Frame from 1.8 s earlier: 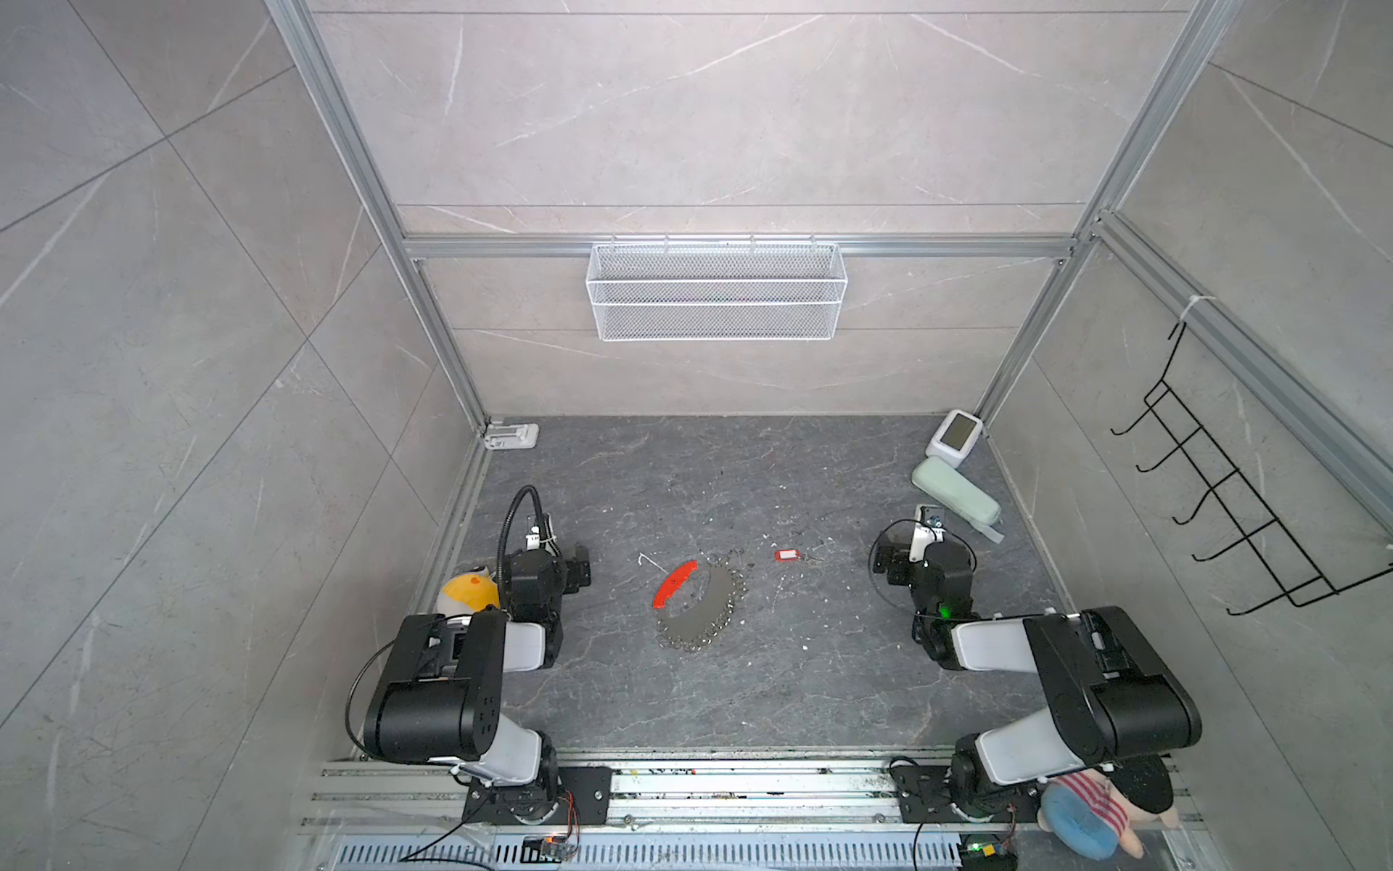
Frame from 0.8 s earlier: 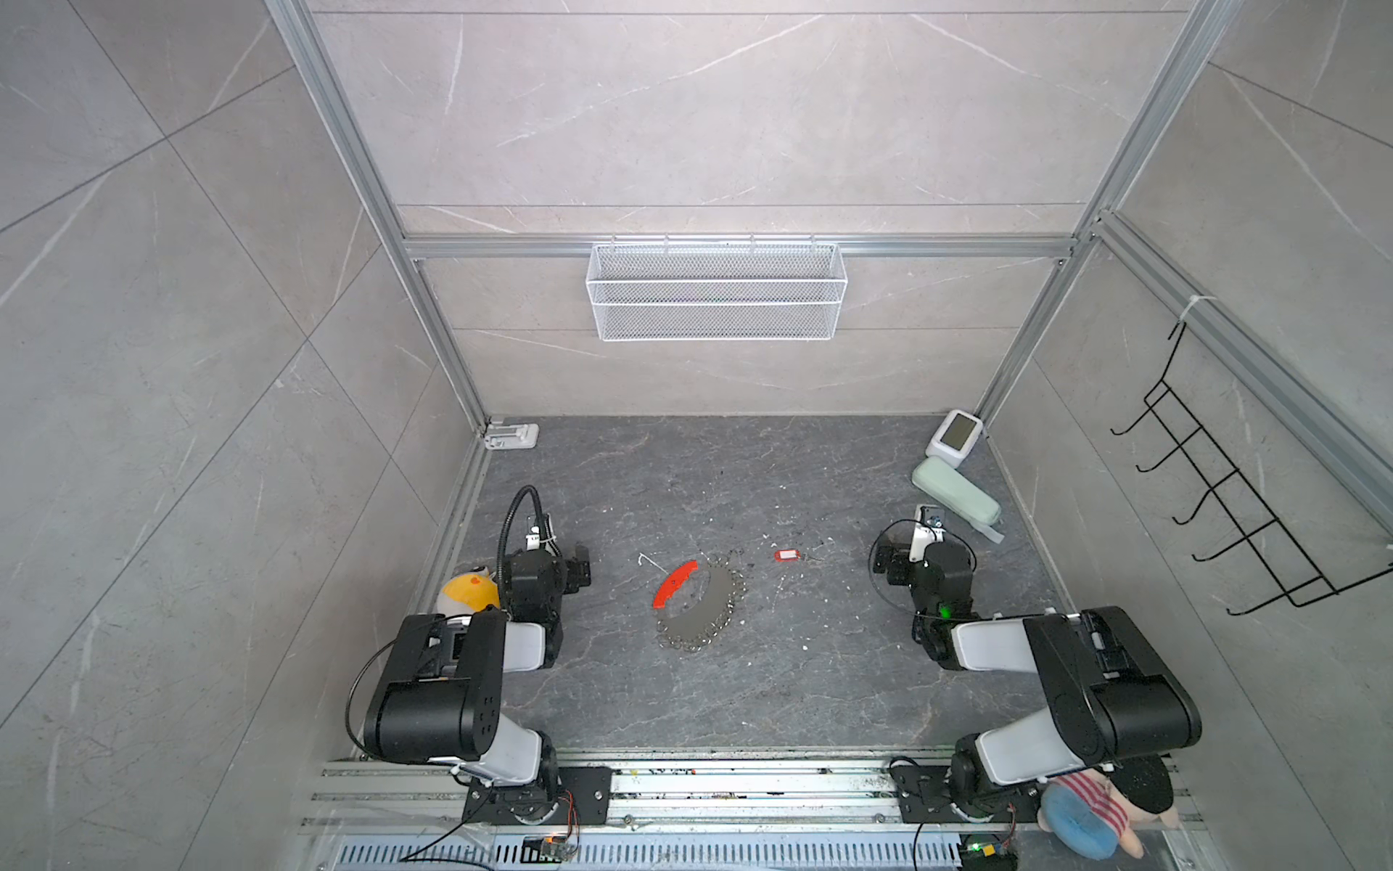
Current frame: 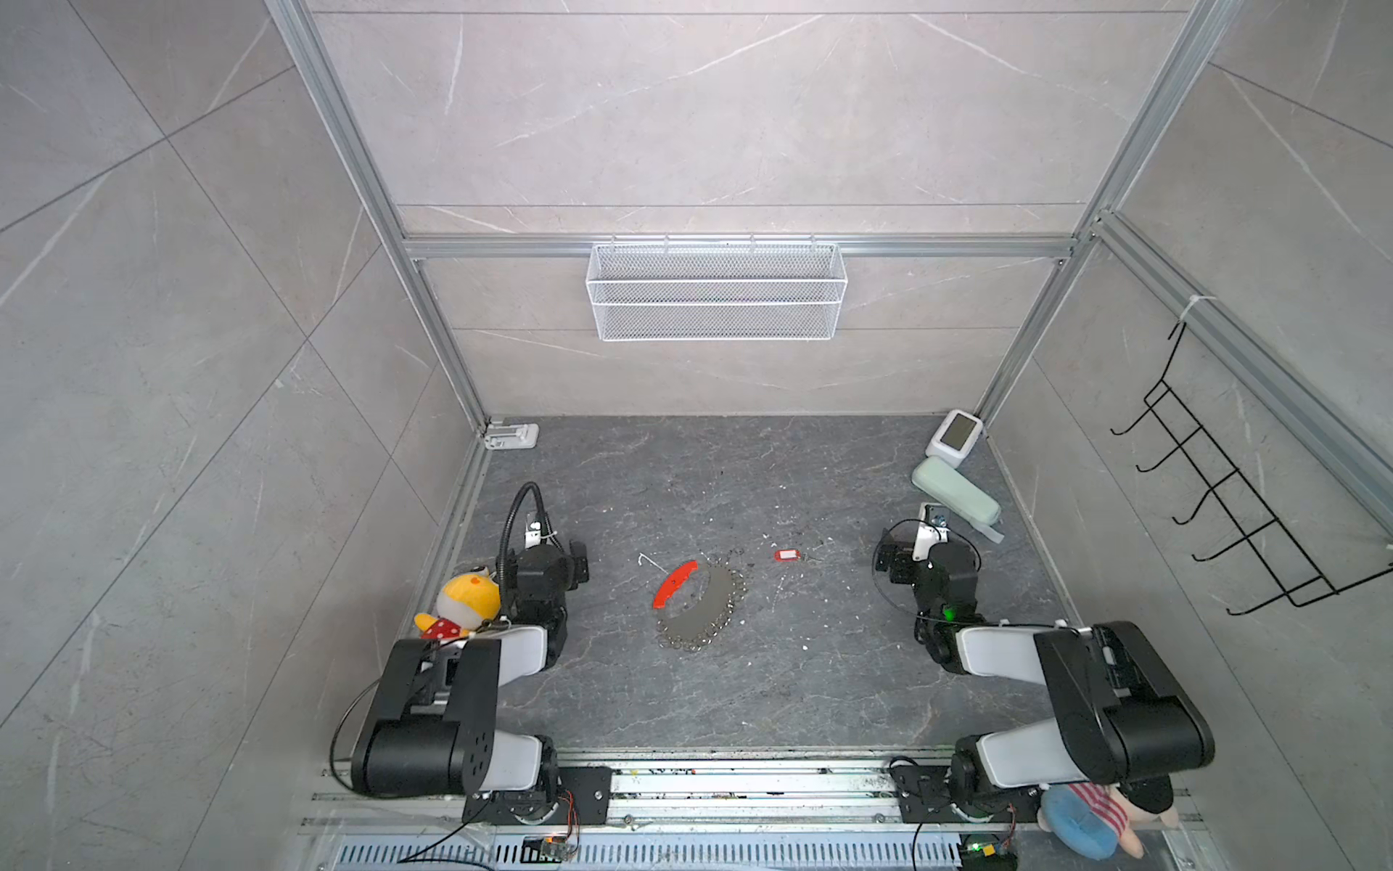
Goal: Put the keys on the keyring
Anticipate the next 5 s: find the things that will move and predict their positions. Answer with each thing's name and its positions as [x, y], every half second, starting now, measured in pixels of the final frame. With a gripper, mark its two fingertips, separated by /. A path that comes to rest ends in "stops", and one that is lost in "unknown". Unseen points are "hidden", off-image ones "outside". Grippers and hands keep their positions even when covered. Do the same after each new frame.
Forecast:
robot's left gripper: [517, 551]/[570, 543] [538, 510]/[595, 498] [592, 524]/[632, 513] [716, 553]/[746, 564] [722, 548]/[749, 560] [708, 545]/[728, 549] [709, 557]/[729, 558] [714, 559]/[733, 559] stops
robot's right gripper: [886, 531]/[938, 535] [923, 458]/[971, 486] [877, 532]/[922, 554] [827, 562]/[863, 571] stops

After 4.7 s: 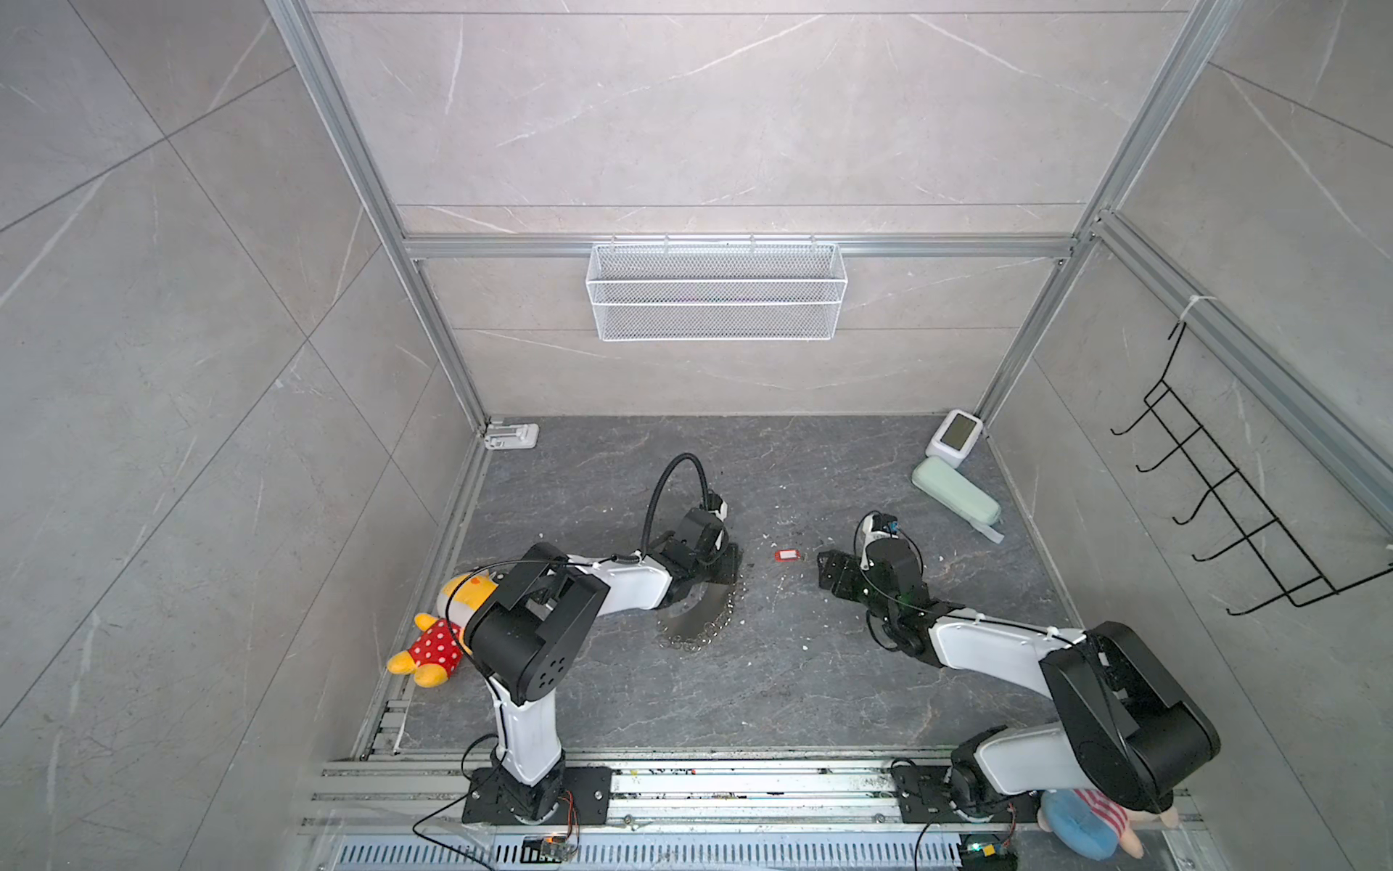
metal keyring holder with red handle: [696, 601] [696, 601] [696, 601] [695, 602] [696, 607] [710, 599] [739, 574] [745, 549] [732, 528] [733, 523] [748, 557]
robot's left gripper: [720, 555]/[740, 557] [720, 555]/[741, 557] [722, 555]/[741, 557] [722, 562]/[734, 563] [730, 564]/[730, 564] [741, 554]/[741, 554] [745, 552]/[745, 552] [741, 524]/[741, 524] [736, 492]/[736, 492] [736, 489]/[736, 489] [745, 524]/[745, 524]
robot's right gripper: [820, 557]/[856, 566] [819, 556]/[855, 565] [819, 556]/[855, 565] [820, 556]/[854, 565] [822, 553]/[856, 562] [815, 524]/[845, 532] [777, 525]/[787, 525] [766, 534]/[769, 533] [748, 532]/[751, 531] [762, 510]/[764, 510] [761, 509]/[764, 508]

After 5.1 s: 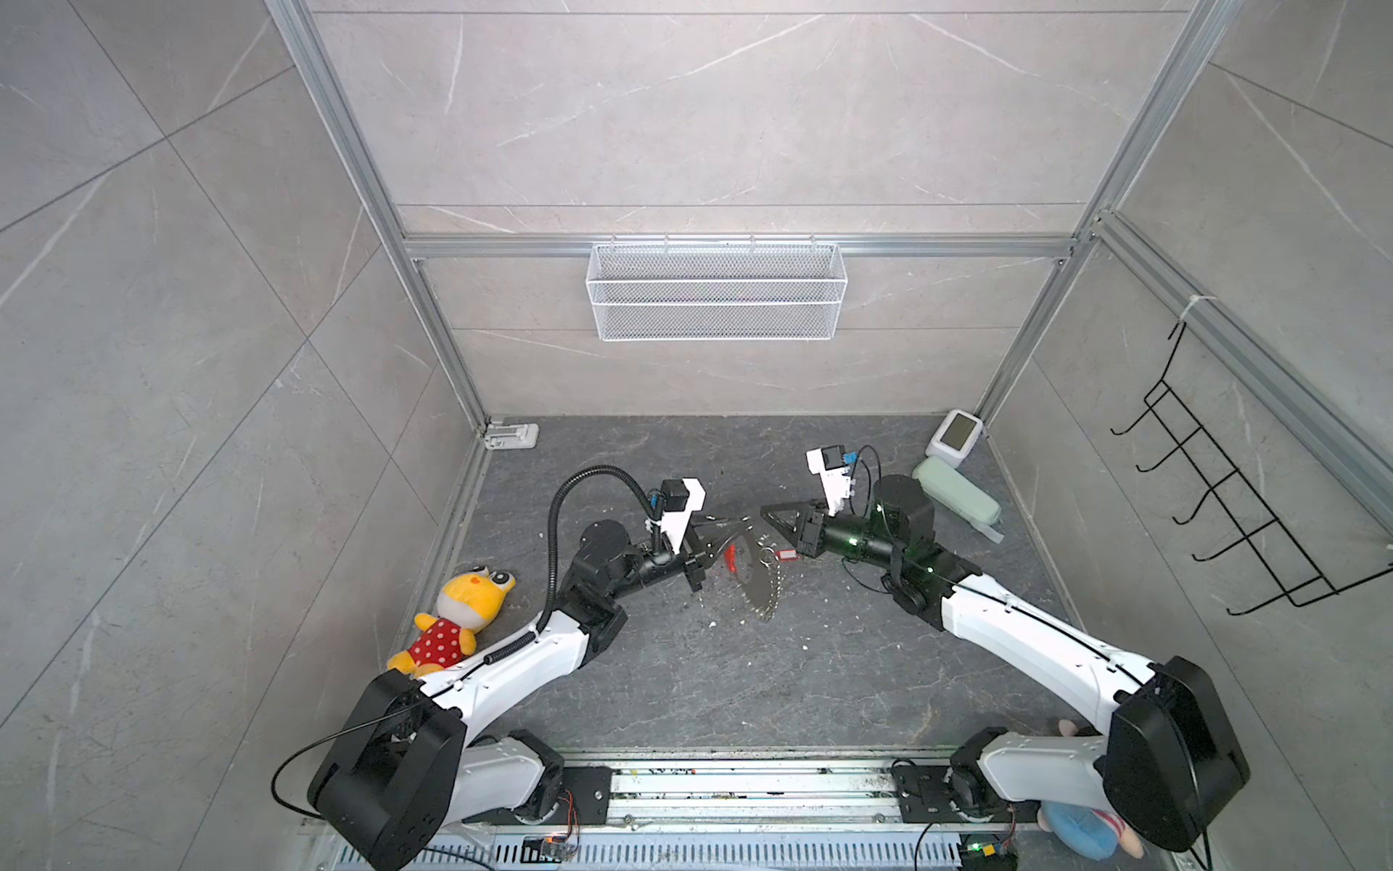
metal keyring holder with red handle: [751, 566] [736, 557] [747, 533] [730, 538] [727, 534] [729, 531] [728, 537] [722, 525] [719, 521] [713, 502] [717, 494]
robot's left gripper: [745, 523]/[745, 523] [746, 523]/[746, 523] [746, 515]/[746, 515] [726, 494]/[726, 494] [725, 499]/[725, 499] [725, 496]/[725, 496] [726, 495]/[726, 495] [725, 493]/[725, 493] [720, 486]/[720, 486] [699, 464]/[707, 472] [685, 456]/[686, 457]
robot's right gripper: [761, 511]/[763, 510] [742, 523]/[743, 522] [763, 513]/[775, 509] [757, 493]/[761, 488] [738, 494]/[740, 491] [733, 498]/[734, 495] [729, 497]/[730, 496] [725, 496]/[726, 495] [722, 488]/[722, 488] [719, 476]/[719, 476] [718, 466]/[718, 466]

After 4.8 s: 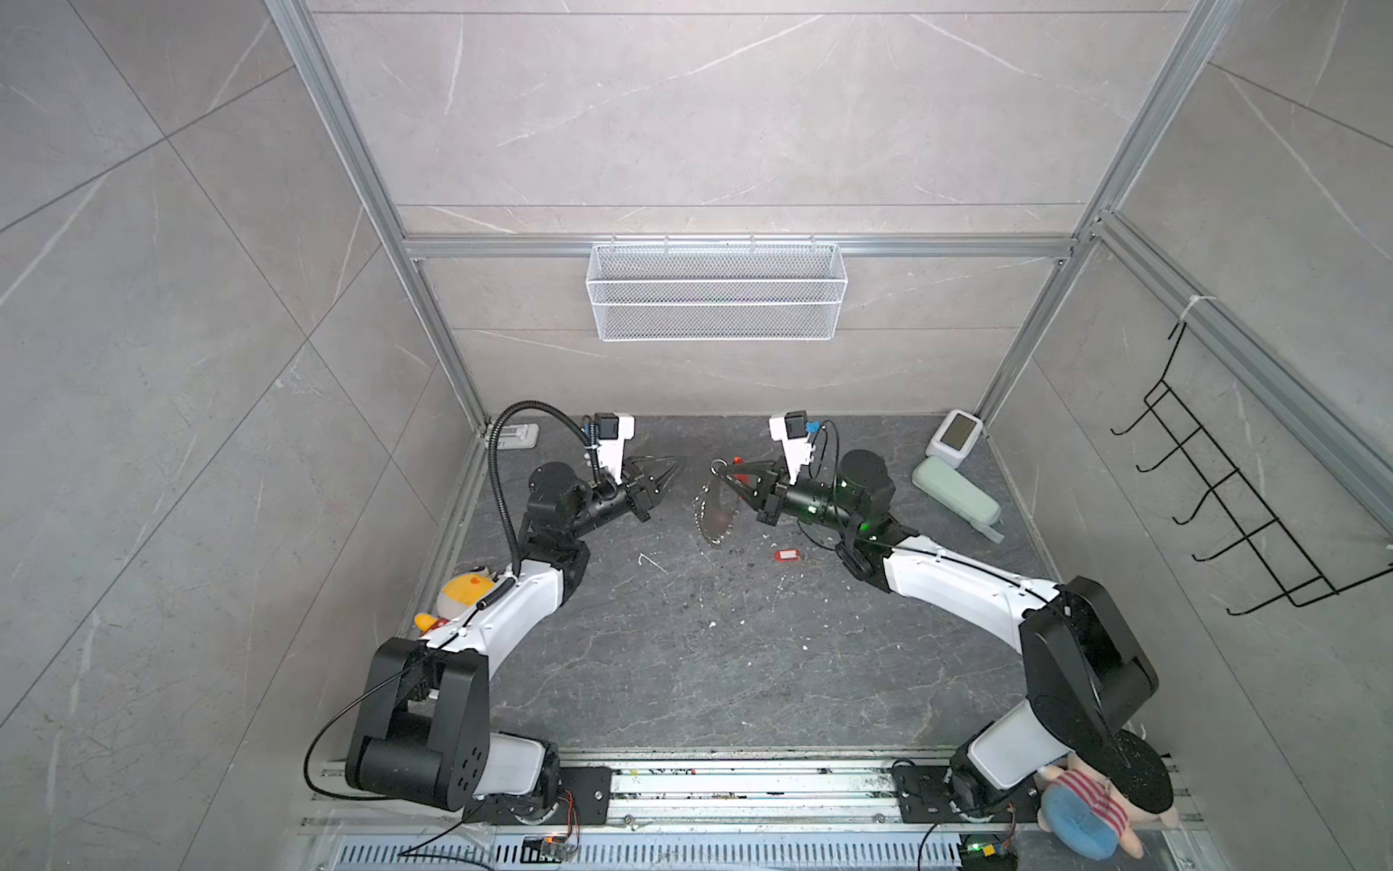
metal keyring holder with red handle: [718, 501] [716, 487] [714, 476] [712, 486] [702, 484] stops
robot's left gripper: [684, 461]/[685, 462] [698, 460]/[700, 462] [715, 475]/[715, 476] [686, 459]/[686, 459] [695, 455]/[695, 455] [697, 450]/[697, 450] [694, 443]/[695, 443] [694, 443]/[694, 443] [694, 442]/[694, 442] [693, 442]/[693, 442] [680, 443]/[685, 447]
robot's right gripper: [719, 471]/[719, 471] [713, 464]/[713, 464] [713, 449]/[713, 449] [711, 450]/[711, 450] [707, 450]/[707, 450] stops

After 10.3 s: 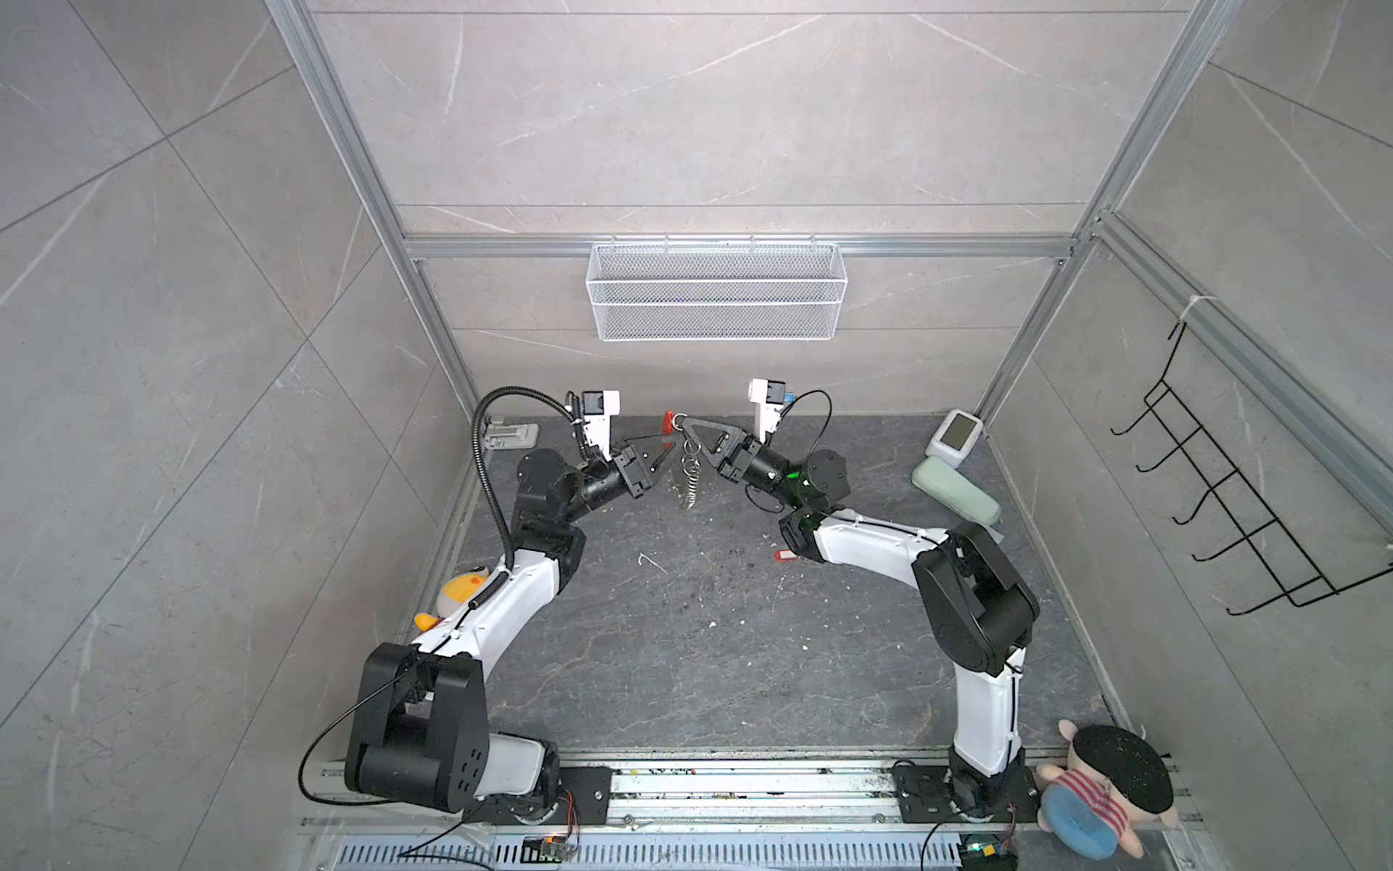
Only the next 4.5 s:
metal keyring holder with red handle: [683, 462] [683, 462] [679, 462] [685, 462] [686, 463] [681, 465] [678, 486] [673, 499] [701, 549] [708, 546]
robot's left gripper: [680, 438]/[683, 439] [669, 435]/[672, 436] [674, 423]/[676, 425] [675, 414]/[676, 416] [674, 413]/[675, 414] [674, 416]/[674, 416] [679, 446]/[679, 446] [674, 467]/[674, 467] [692, 524]/[692, 524] [697, 536]/[697, 536]
robot's right gripper: [683, 421]/[683, 421] [683, 419]/[683, 419] [683, 419]/[683, 419] [683, 414]/[683, 414] [678, 412]/[678, 412] [676, 412]/[676, 412] [726, 438]/[728, 437] [794, 488]/[806, 489] [798, 544]/[812, 543] [789, 560]/[806, 555]

